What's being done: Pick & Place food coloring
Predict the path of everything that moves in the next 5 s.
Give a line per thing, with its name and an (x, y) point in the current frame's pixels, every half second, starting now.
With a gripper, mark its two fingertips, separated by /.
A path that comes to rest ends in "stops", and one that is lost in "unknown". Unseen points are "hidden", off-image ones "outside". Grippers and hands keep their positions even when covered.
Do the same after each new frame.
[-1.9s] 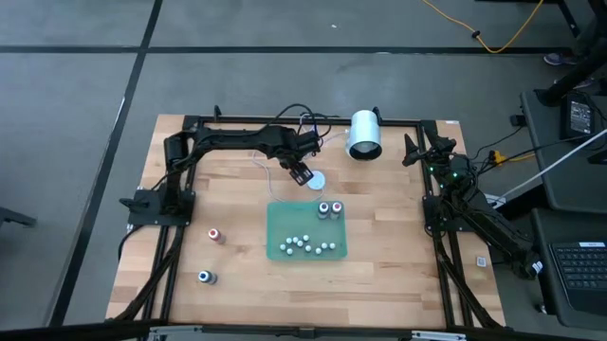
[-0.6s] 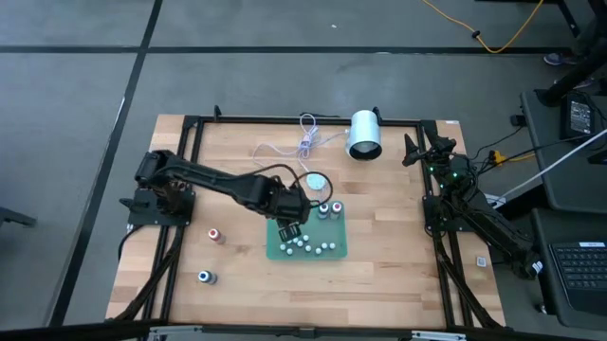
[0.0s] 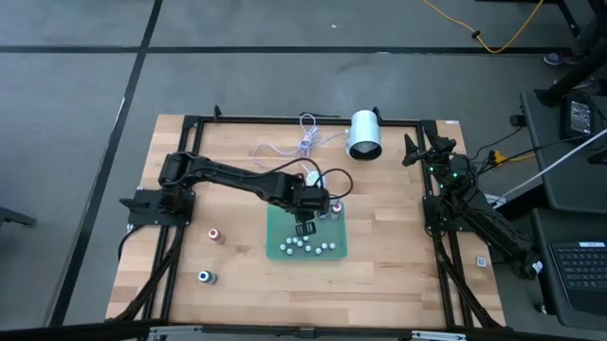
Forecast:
robot's left gripper: (308, 204)/(310, 211) (310, 202)/(312, 211) (309, 195)/(314, 210) (272, 189)/(285, 205) (238, 206)/(252, 220) (218, 220)/(232, 235) (207, 222)/(220, 238) (213, 226)/(220, 236) (214, 229)/(219, 235) (227, 216)/(232, 221) (265, 201)/(269, 207)

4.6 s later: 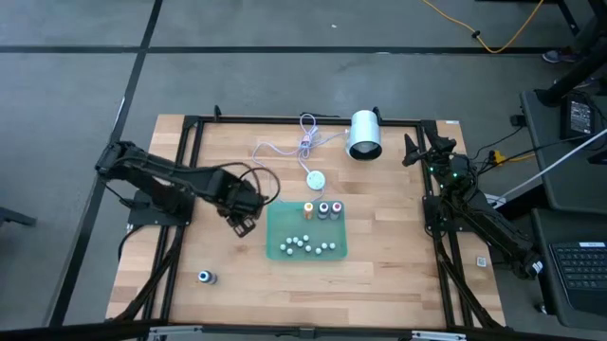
robot's left gripper: (232, 211)/(237, 216) (273, 200)/(276, 207) (286, 203)/(289, 210) (294, 205)/(297, 212) (292, 199)/(297, 211) (260, 209)/(272, 228) (216, 242)/(225, 263) (197, 263)/(205, 284) (199, 272)/(207, 290) (198, 277)/(203, 288) (205, 276)/(209, 282)

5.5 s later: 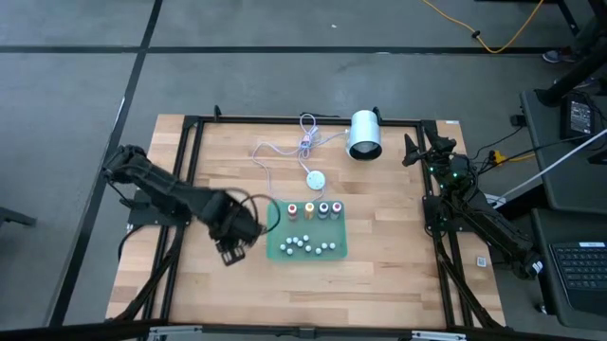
robot's left gripper: (223, 238)/(226, 244) (247, 211)/(250, 218) (270, 206)/(273, 213) (277, 208)/(279, 215) (276, 204)/(279, 214) (276, 194)/(282, 216) (253, 186)/(259, 207) (234, 187)/(240, 207) (246, 175)/(250, 195) (241, 175)/(243, 195) (241, 183)/(240, 203)

